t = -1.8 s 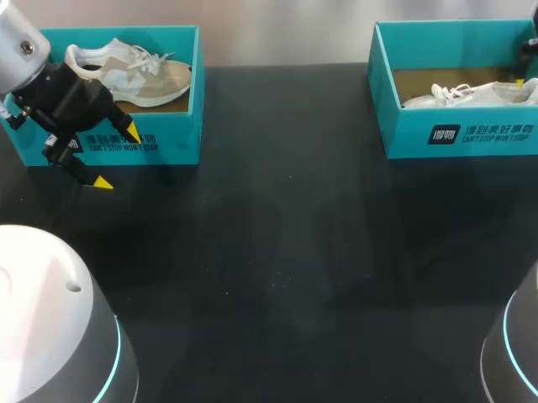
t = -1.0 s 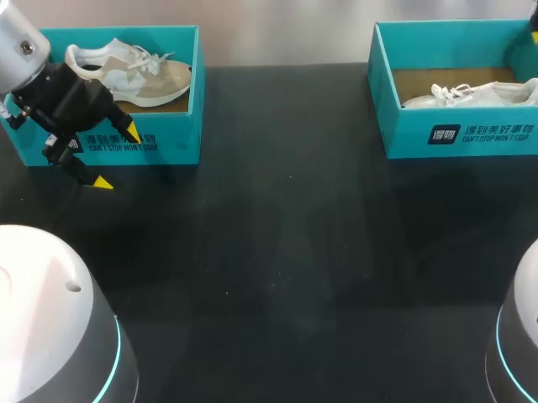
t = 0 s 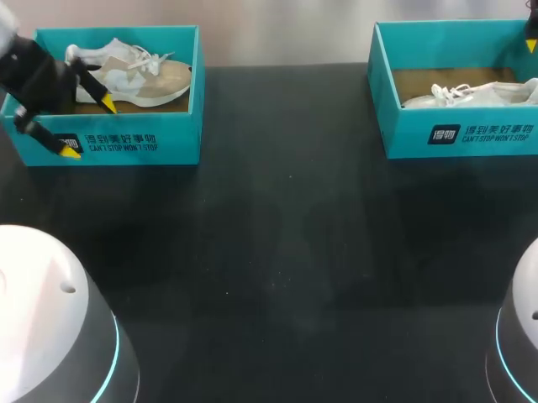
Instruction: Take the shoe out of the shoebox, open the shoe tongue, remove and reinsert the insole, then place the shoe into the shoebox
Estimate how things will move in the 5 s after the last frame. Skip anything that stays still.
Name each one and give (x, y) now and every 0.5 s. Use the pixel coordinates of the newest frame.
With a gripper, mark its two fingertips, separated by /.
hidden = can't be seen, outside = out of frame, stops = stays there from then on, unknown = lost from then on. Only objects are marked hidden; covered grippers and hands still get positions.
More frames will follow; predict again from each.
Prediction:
robot's left gripper: (114, 123)/(86, 163) (90, 85)/(51, 113) (85, 83)/(43, 104) (61, 58)/(20, 65) (63, 46)/(25, 47) (75, 49)/(41, 47) (76, 48)/(43, 46) (86, 60)/(50, 58) (94, 71)/(57, 72) (95, 78)/(59, 80) (94, 83)/(61, 86)

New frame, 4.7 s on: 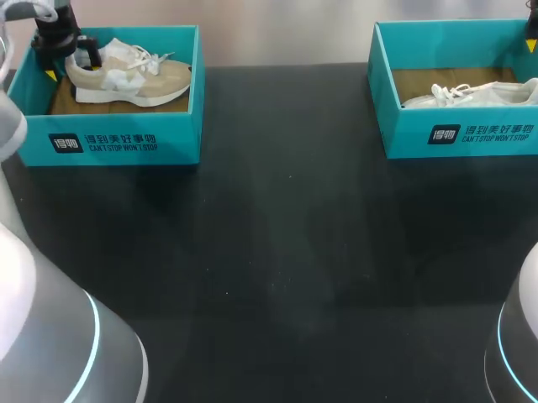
beige and white sneaker: (128, 76) (127, 76) (127, 76) (128, 71) (115, 55) (105, 32) (97, 15) (93, 17) (107, 45) (119, 78) (137, 104)
robot's left gripper: (96, 80)/(60, 83) (89, 84)/(66, 86) (84, 82)/(68, 83) (78, 82)/(71, 82) (63, 68)/(55, 69) (49, 41)/(41, 42) (33, 23)/(25, 23) (23, 26)/(13, 26) (31, 56)/(21, 56) (44, 103)/(33, 103) (56, 118)/(45, 119)

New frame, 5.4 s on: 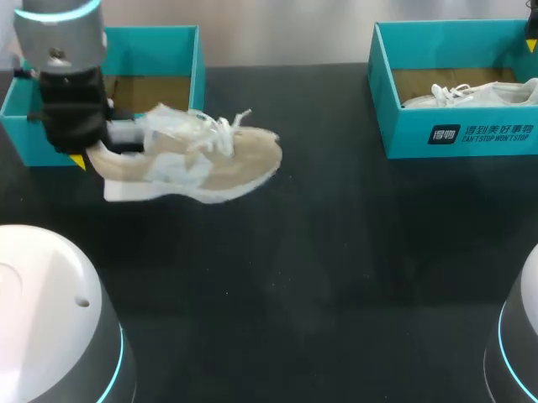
beige and white sneaker: (185, 158) (202, 174) (244, 230) (268, 261) (278, 272) (283, 275) (286, 275) stops
robot's left gripper: (99, 168)/(88, 168) (112, 181)/(101, 182) (160, 236)/(149, 235) (176, 256)/(166, 256) (192, 275)/(183, 275) (205, 277)/(195, 277) (209, 277)/(200, 278) (231, 272)/(196, 273) (228, 241)/(180, 258) (197, 236)/(151, 266) (159, 234)/(121, 274)

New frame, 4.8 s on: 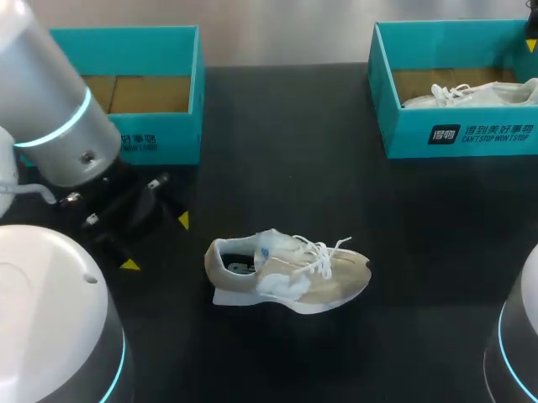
robot's left gripper: (182, 233)/(141, 268) (147, 239)/(118, 284) (142, 245)/(132, 293) (144, 255)/(141, 303) (144, 252)/(143, 294) (168, 254)/(167, 293) (182, 254)/(180, 292) (197, 256)/(195, 294) (210, 256)/(207, 294) (220, 259)/(217, 296) (228, 260)/(225, 297)

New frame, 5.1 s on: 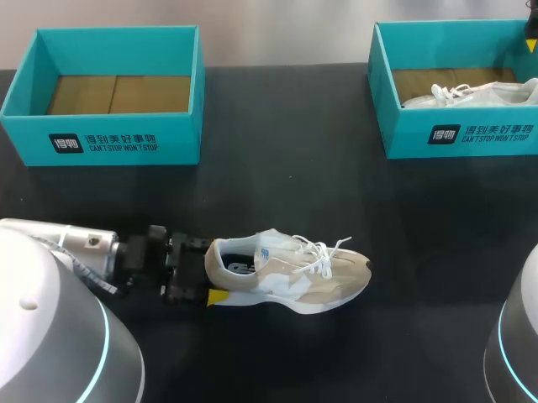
robot's left gripper: (230, 260)/(227, 297) (239, 262)/(236, 298) (244, 263)/(241, 301) stops
robot's right gripper: (532, 55)/outside (532, 55)/outside (532, 55)/outside (532, 55)/outside (532, 55)/outside (505, 69)/outside (477, 80)/(529, 80) (441, 99)/(493, 99) (392, 142)/(443, 144) (387, 150)/(438, 152) (338, 181)/(390, 185)

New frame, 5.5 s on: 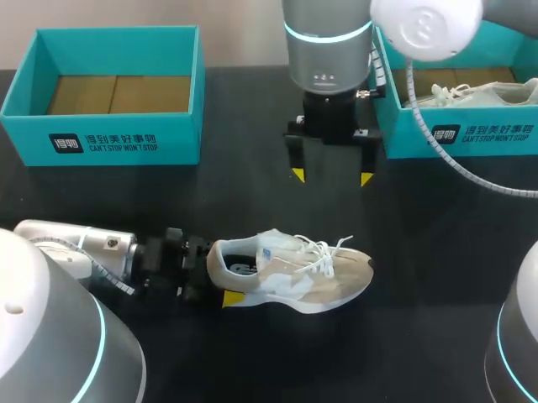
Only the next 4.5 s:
robot's right gripper: (307, 184)/(358, 187) (266, 214)/(318, 211) (245, 229)/(295, 223) (238, 255)/(286, 243) (246, 269)/(290, 253) (250, 270)/(292, 253) (263, 274)/(305, 258) (274, 273)/(317, 258) (279, 264)/(322, 252) (278, 257)/(321, 251)

